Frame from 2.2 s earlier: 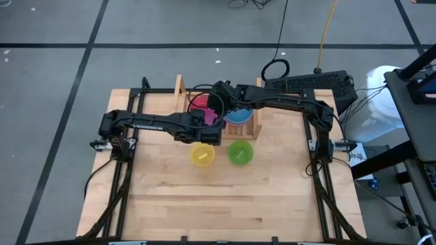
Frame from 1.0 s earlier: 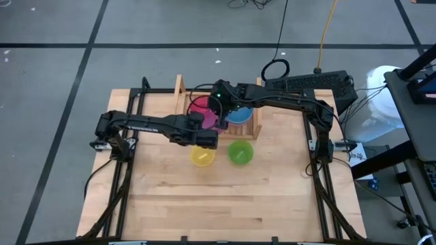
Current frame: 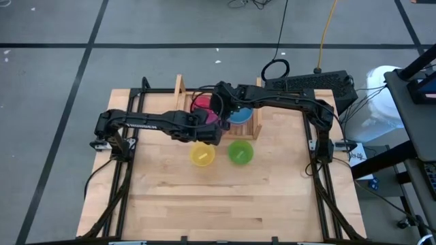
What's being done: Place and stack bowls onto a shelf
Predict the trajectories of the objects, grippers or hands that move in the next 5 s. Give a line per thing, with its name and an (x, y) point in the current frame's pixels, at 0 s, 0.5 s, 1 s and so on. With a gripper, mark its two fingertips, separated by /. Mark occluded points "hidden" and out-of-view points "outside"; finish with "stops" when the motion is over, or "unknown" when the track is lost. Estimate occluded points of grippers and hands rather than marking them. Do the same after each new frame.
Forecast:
purple bowl: (213, 122) (213, 123) (213, 124) (213, 125) (213, 126) (213, 127) (213, 127) (211, 124) (204, 116) (207, 108) (212, 101)
robot's left gripper: (203, 127)/(206, 129) (198, 125)/(202, 126) (199, 127)/(202, 128) (199, 126)/(203, 127) (199, 127)/(203, 128) (201, 126)/(204, 128) (201, 127)/(204, 129) (198, 123)/(201, 126) (181, 118)/(185, 120) (181, 117)/(184, 120) (186, 123)/(186, 127)
robot's right gripper: (214, 112)/(214, 112) (212, 113)/(212, 113) (212, 113)/(212, 113) (212, 113)/(212, 113) (212, 113)/(212, 113) (211, 115)/(211, 115) (210, 116)/(210, 116) (211, 112)/(211, 112) (204, 105)/(204, 105) (202, 86)/(202, 86) (213, 91)/(213, 91)

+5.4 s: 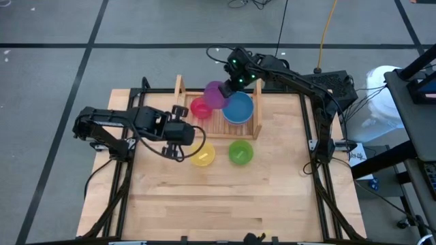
purple bowl: (217, 95) (216, 101) (214, 108) (213, 115) (213, 119) (212, 124) (211, 128) (212, 129) (213, 129) (211, 127) (209, 122)
robot's left gripper: (187, 129)/(186, 133) (194, 129)/(191, 132) (200, 121)/(197, 123) (200, 121)/(197, 123) (200, 124)/(197, 126) (200, 129)/(197, 132) (201, 131)/(198, 134) stops
robot's right gripper: (223, 90)/(223, 90) (223, 96)/(223, 96) (221, 101)/(221, 101) (219, 107)/(219, 107) (217, 113)/(217, 113) (215, 116)/(215, 116) (213, 118)/(213, 118) (215, 120)/(215, 120) (215, 120)/(215, 120) (210, 115)/(210, 115) (209, 116)/(209, 113)

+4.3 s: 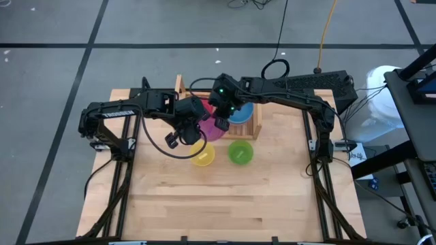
purple bowl: (211, 128) (211, 125) (208, 118) (202, 104) (201, 98) (202, 98) (201, 101) (198, 103) (197, 105) stops
robot's left gripper: (200, 134)/(200, 134) (200, 133)/(200, 133) (197, 128)/(197, 128) (195, 117)/(195, 117) (198, 107)/(198, 108) (205, 106)/(205, 106) (205, 109)/(205, 109) (202, 111)/(202, 111) (203, 110)/(203, 111) (197, 112)/(198, 113) (199, 112)/(199, 113)
robot's right gripper: (212, 118)/(212, 118) (209, 115)/(209, 114) (210, 112)/(210, 107) (220, 96)/(221, 89) (244, 79)/(246, 72) (253, 76)/(255, 69) stops

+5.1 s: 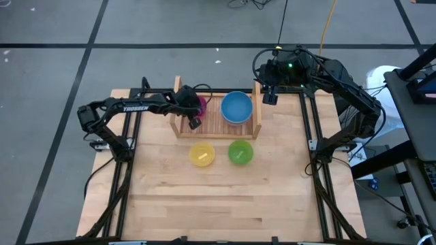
robot's left gripper: (199, 112)/(200, 112) (206, 113)/(206, 114) (192, 142)/(192, 143) (190, 159)/(189, 159) (189, 158)/(189, 159) (185, 154)/(185, 155) (175, 143)/(175, 144) (171, 138)/(171, 139) stops
robot's right gripper: (255, 78)/(257, 70) (256, 78)/(257, 71) (268, 102)/(268, 96) (267, 111)/(267, 104) (266, 120)/(266, 119) (251, 151)/(251, 151) (248, 158)/(248, 156) (249, 162)/(248, 158) (247, 163)/(245, 159) (242, 162)/(242, 162) (239, 165)/(239, 165)

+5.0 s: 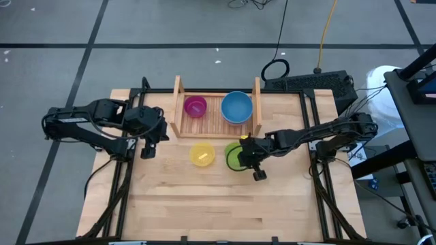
green bowl: (238, 154) (217, 136) (193, 116) (193, 97) (194, 99) (196, 100) (198, 100) (200, 104) stops
robot's left gripper: (169, 139)/(169, 140) (168, 139)/(168, 140) (163, 140)/(162, 141) (159, 138)/(159, 139) stops
robot's right gripper: (239, 165)/(239, 165) (219, 148)/(219, 148) (195, 129)/(195, 129) (192, 107)/(192, 107) (192, 108)/(192, 108) (193, 108)/(193, 108) (197, 106)/(197, 106) (199, 112)/(199, 112) (197, 117)/(196, 113) (194, 105)/(194, 100) (212, 95)/(212, 88)

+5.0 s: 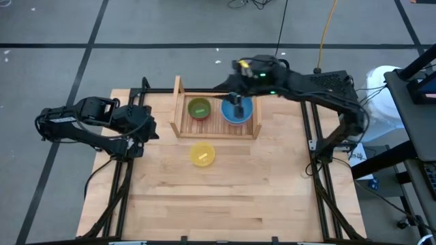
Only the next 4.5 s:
robot's left gripper: (159, 138)/(159, 138) (173, 141)/(172, 145) (195, 151)/(193, 154) (199, 166)/(197, 169) (203, 168)/(202, 171) (204, 163)/(203, 167) (204, 165)/(203, 168) (201, 165)/(200, 168) (199, 165)/(198, 168) (201, 160)/(201, 161)
robot's right gripper: (212, 95)/(212, 88) (236, 88)/(237, 82) (255, 85)/(256, 78) (269, 86)/(270, 78) (271, 89)/(272, 82) stops

